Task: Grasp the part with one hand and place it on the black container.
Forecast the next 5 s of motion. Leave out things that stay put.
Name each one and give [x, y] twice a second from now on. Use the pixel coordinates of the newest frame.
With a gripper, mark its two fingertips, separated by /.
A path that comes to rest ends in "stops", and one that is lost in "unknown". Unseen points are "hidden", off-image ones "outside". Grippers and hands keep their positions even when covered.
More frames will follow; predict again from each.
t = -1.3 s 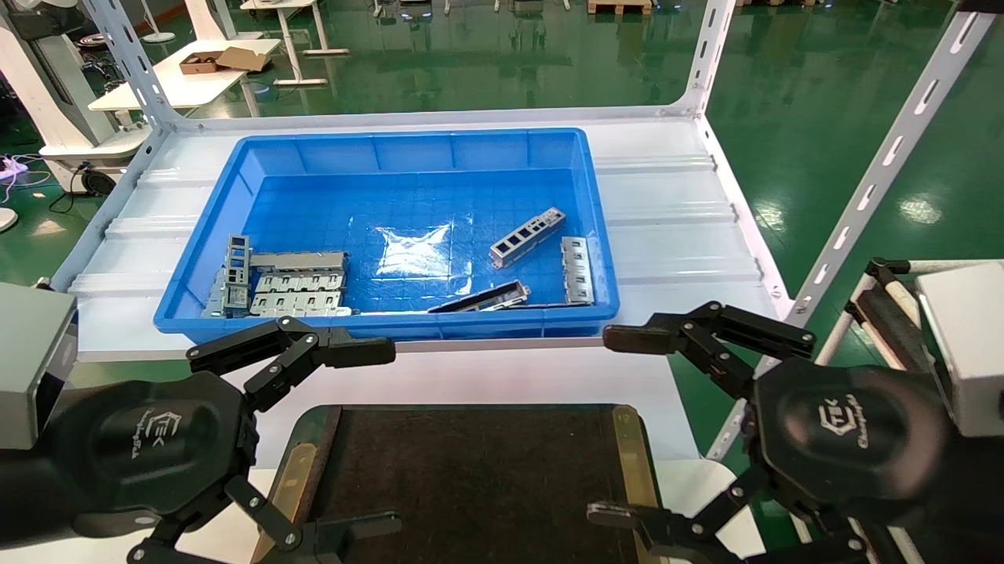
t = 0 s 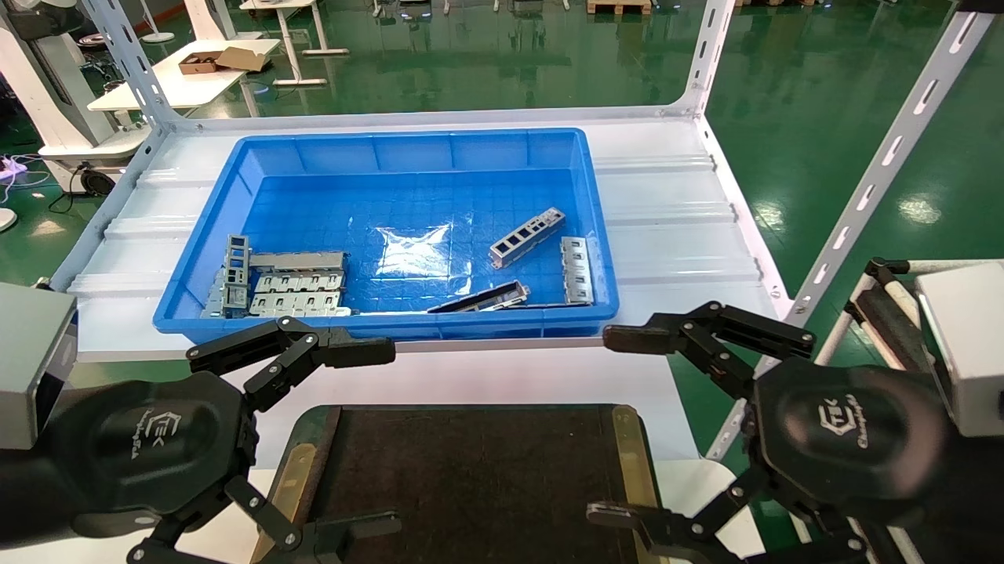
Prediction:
perforated silver metal bracket: [527, 237] [527, 237] [527, 237] [527, 237] [527, 237] [527, 237] [527, 237] [527, 236] [528, 232] [535, 207] [564, 164]
robot's left gripper: [376, 504]/[374, 366] [407, 446]/[394, 330] [457, 336]/[432, 256] [502, 267]/[469, 209] [520, 244]/[483, 198] [517, 250]/[478, 210] [516, 263]/[476, 227] [511, 266]/[475, 237] [506, 261]/[486, 245] [511, 224]/[501, 217] [545, 193]/[535, 186]
robot's right gripper: [603, 513]/[603, 335] [603, 513]/[603, 335] [603, 513]/[603, 335] [603, 513]/[603, 335] [603, 513]/[603, 335] [603, 513]/[603, 335] [602, 511]/[602, 336] [590, 493]/[592, 346] [573, 450]/[575, 376] [569, 422]/[569, 401] [568, 415]/[569, 407]

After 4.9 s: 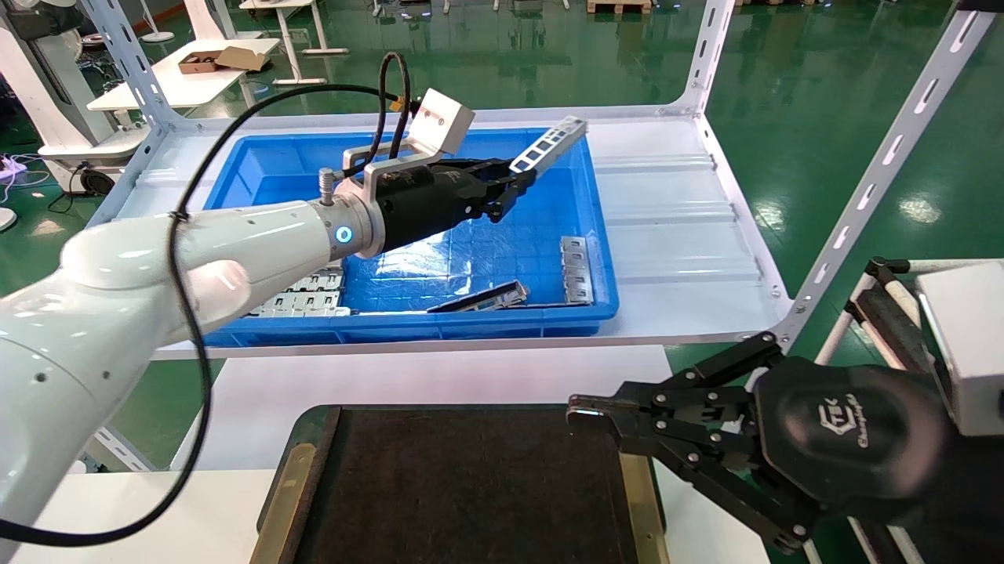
perforated silver metal bracket: [547, 149] [631, 224] [599, 401] [568, 483] [534, 475] [500, 459] [491, 467] [487, 473] [488, 478] stops
robot's left gripper: [532, 187]/[522, 180] [570, 271]/[563, 260] [543, 455]/[537, 441] [533, 531]/[524, 520] [515, 500]/[504, 495] [494, 497]/[484, 494] [485, 503]/[475, 501] [480, 510]/[470, 510] [482, 515]/[470, 515] [492, 499]/[473, 498] [515, 499]/[478, 481]
robot's right gripper: [568, 416]/[569, 407] [568, 415]/[569, 407] [568, 415]/[569, 407] [568, 415]/[569, 407] [568, 415]/[569, 407] [568, 415]/[569, 407] [568, 415]/[569, 407] [568, 415]/[569, 407] [568, 416]/[569, 407] [569, 430]/[571, 393] [579, 470]/[582, 362]

